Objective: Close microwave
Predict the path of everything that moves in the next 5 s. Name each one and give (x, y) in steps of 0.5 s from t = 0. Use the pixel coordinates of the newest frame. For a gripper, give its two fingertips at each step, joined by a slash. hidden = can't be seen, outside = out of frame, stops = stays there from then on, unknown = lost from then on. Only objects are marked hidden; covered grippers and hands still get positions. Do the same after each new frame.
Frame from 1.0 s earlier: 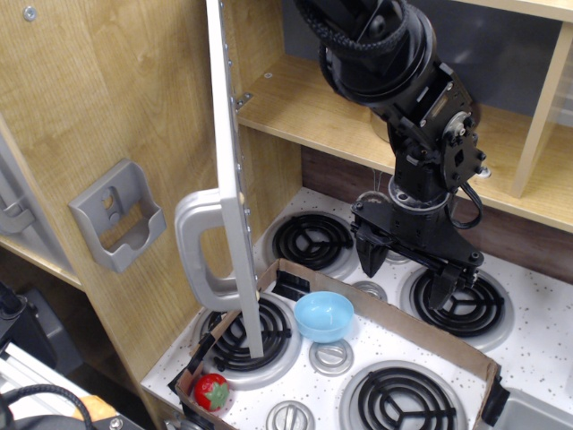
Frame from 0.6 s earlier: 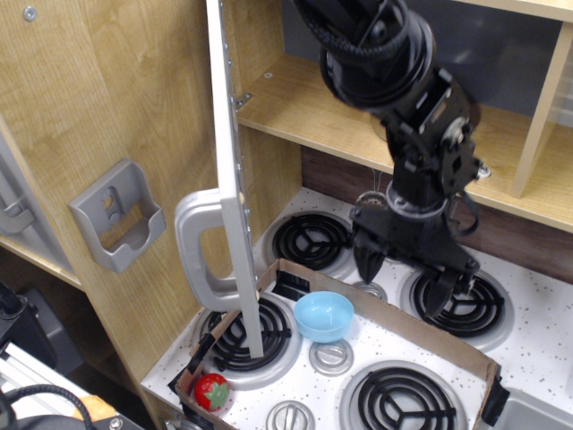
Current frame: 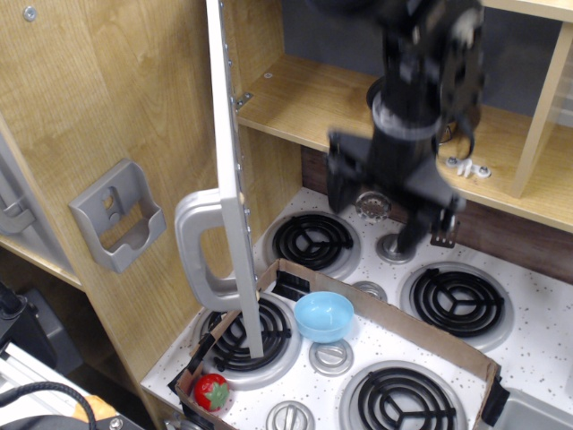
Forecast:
grey microwave door: (229, 147) (229, 147) (229, 147) (229, 147) (243, 144) (276, 138) (331, 115) (362, 92) (371, 84) (375, 76) (376, 75)
black robot gripper: (337, 211)/(402, 252) (297, 85)/(368, 133) (184, 22)/(256, 79) (103, 67)/(168, 123) (108, 124)/(167, 173) (191, 162)/(245, 204) (282, 157)/(336, 196) (339, 129)/(391, 169) (367, 106)/(418, 148) (379, 86)/(429, 127) (379, 85)/(430, 127)

